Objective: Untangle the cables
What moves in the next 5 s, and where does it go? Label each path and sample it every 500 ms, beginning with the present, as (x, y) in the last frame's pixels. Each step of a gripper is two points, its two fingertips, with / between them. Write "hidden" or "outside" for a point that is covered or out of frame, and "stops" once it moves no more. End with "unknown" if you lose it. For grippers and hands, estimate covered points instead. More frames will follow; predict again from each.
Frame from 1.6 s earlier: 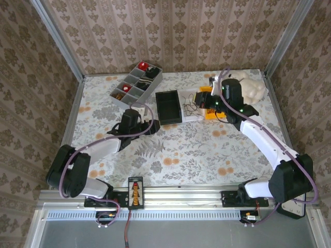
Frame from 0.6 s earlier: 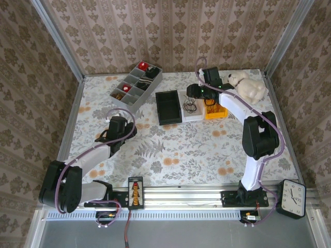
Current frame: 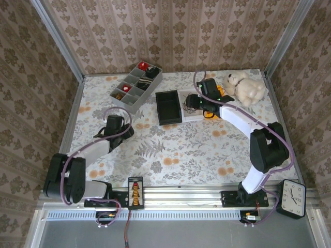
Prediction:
white cable: hidden hidden hidden hidden hidden (147, 98) (157, 101) (166, 96) (169, 97) (168, 107) (168, 111)
robot's left gripper: (119, 134)/(129, 129) (122, 136)/(129, 133) (126, 133)/(130, 131) (131, 123)/(131, 123) (129, 109)/(129, 109) (140, 79)/(140, 79) (148, 73)/(148, 73) (155, 58)/(155, 58) (165, 79)/(165, 79) (164, 92)/(164, 92) (154, 94)/(166, 94)
robot's right gripper: (189, 101)/(197, 102) (187, 103)/(195, 104) (187, 103)/(195, 104) (188, 107)/(196, 108) (188, 106)/(196, 107) (186, 106)/(194, 107) (183, 106)/(190, 106) (187, 105)/(194, 105) (189, 108)/(196, 109) stops

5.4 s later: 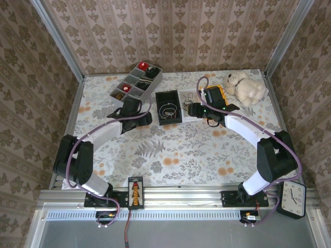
white bin: (191, 105) (191, 106) (191, 107) (191, 107) (191, 107) (191, 107) (191, 107) (191, 113) (190, 118) (189, 119) (187, 114)
yellow bin: (214, 102) (214, 102) (214, 102) (214, 102) (214, 102) (214, 102) (214, 102) (213, 113) (212, 124) (211, 127) (210, 117)
black cable: (189, 103) (189, 103) (188, 104) (188, 104) (188, 105) (188, 105) (188, 105) (189, 110) (189, 116) (189, 118) (186, 113)
red cable: (214, 103) (214, 103) (214, 103) (214, 103) (214, 103) (214, 103) (214, 103) (213, 113) (212, 124) (211, 127) (210, 118)
robot's left gripper: (136, 119)/(148, 117) (137, 128)/(142, 127) (130, 110)/(130, 110) (118, 87)/(118, 87) (142, 81)/(142, 81) (161, 96)/(161, 96) (169, 106)/(169, 106) (164, 96)/(175, 96) (132, 100)/(145, 98) (109, 114)/(123, 109) (111, 114)/(125, 109)
robot's right gripper: (190, 110)/(198, 110) (190, 110)/(198, 110) (190, 109)/(198, 110) (190, 110)/(197, 110) (190, 110)/(197, 110) (192, 108)/(199, 109) (195, 110)/(203, 111) (196, 110)/(204, 110) (210, 111)/(218, 113) (218, 131)/(226, 134) (215, 104)/(222, 106)

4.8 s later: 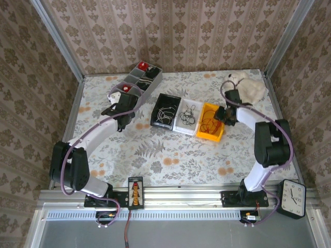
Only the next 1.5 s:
white bin: (188, 117) (185, 110) stops
yellow bin: (211, 122) (209, 111) stops
black cable: (188, 115) (184, 109) stops
red cable: (210, 122) (209, 111) stops
robot's left gripper: (112, 114)/(125, 110) (108, 115)/(122, 110) (92, 128)/(110, 121) (83, 132)/(102, 127)
robot's right gripper: (217, 117)/(223, 120) (215, 98)/(223, 100) (225, 109)/(238, 111) (224, 115)/(242, 116)

